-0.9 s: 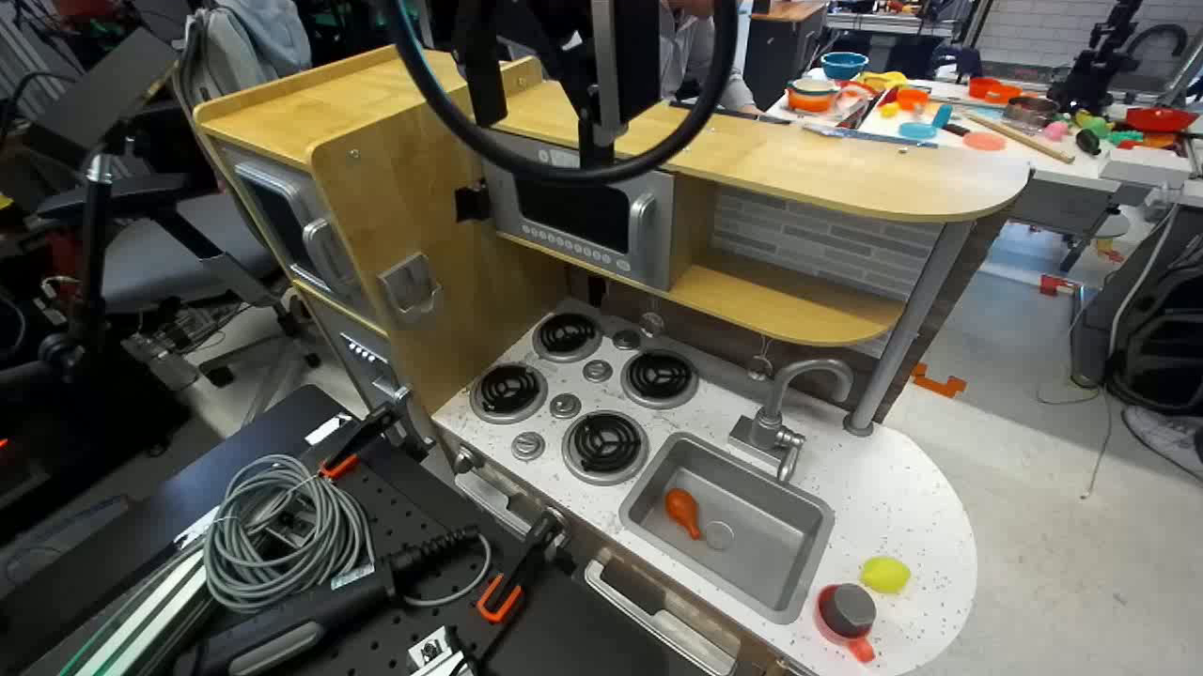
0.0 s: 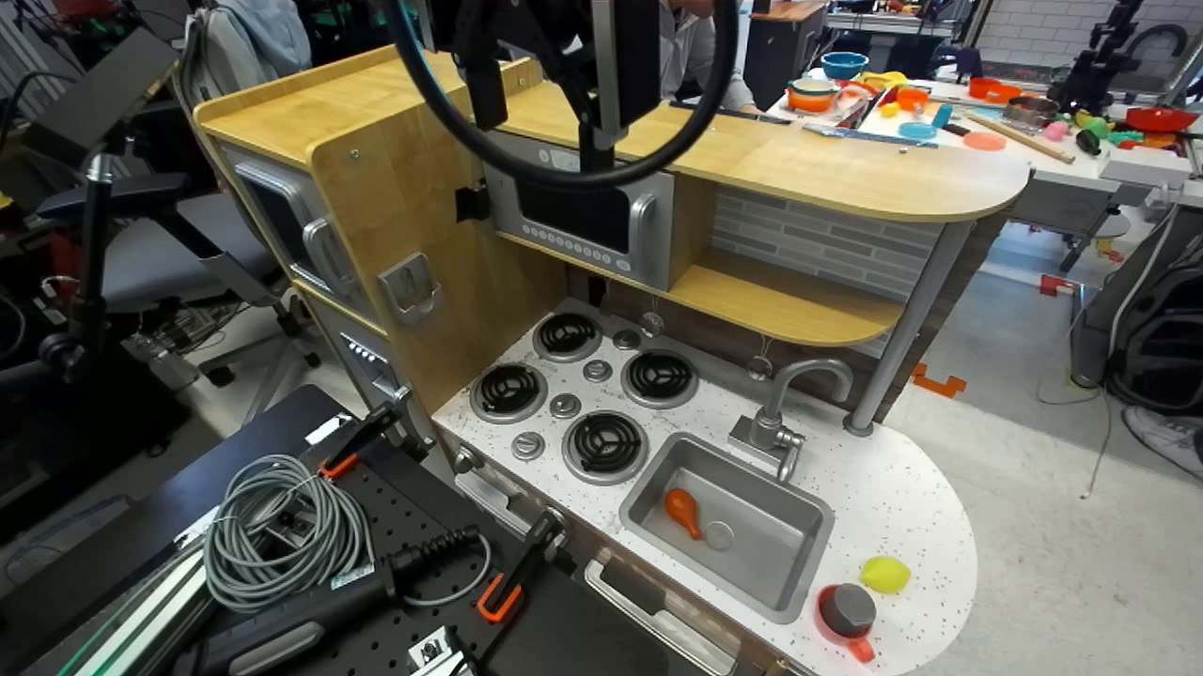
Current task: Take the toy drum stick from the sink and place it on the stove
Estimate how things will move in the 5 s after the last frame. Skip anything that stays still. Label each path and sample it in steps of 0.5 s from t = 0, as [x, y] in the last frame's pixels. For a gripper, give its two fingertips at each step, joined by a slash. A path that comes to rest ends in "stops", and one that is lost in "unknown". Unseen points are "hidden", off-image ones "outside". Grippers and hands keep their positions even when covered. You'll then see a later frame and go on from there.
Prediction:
orange toy drumstick: [682, 511] [682, 511] [682, 511] [682, 511] [682, 511] hidden [682, 511] [682, 511] [682, 511] [688, 511] [710, 516]
gripper: [593, 180]/[498, 129] [638, 303]/[552, 249] [729, 392]/[646, 351] [724, 497]/[651, 465] [741, 541]/[670, 521] [751, 556]/[683, 546] [748, 545]/[684, 541] [727, 530]/[668, 528] [721, 526]/[665, 525] [708, 529]/[681, 528] [719, 536]/[707, 535]

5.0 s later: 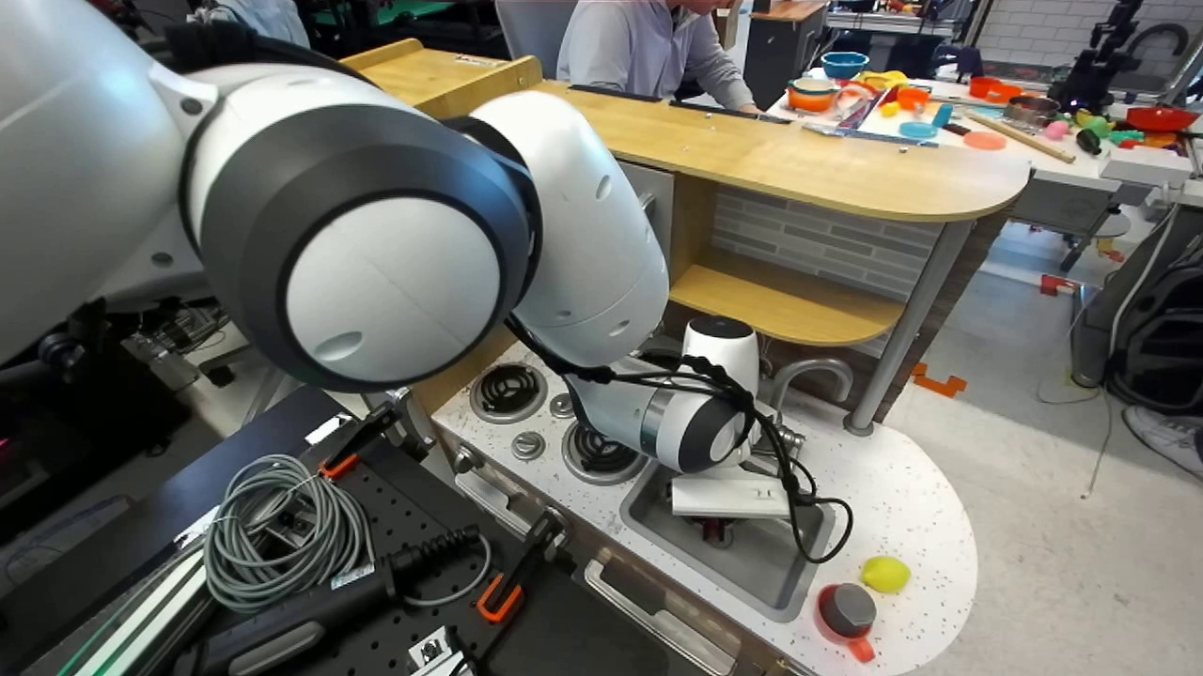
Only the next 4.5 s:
orange toy drumstick: [710, 516] [731, 508] [735, 501] [690, 485] [672, 460] [638, 441] [611, 441] [607, 445] [609, 449] hidden
gripper: [719, 536]/[707, 535] [748, 525]/[735, 524] [742, 524]/[727, 523] [695, 508]/[682, 507] [678, 479]/[666, 480] [651, 460]/[640, 463] [633, 457]/[622, 462] [633, 457]/[617, 464] [644, 449]/[598, 466] [665, 481]/[600, 484]

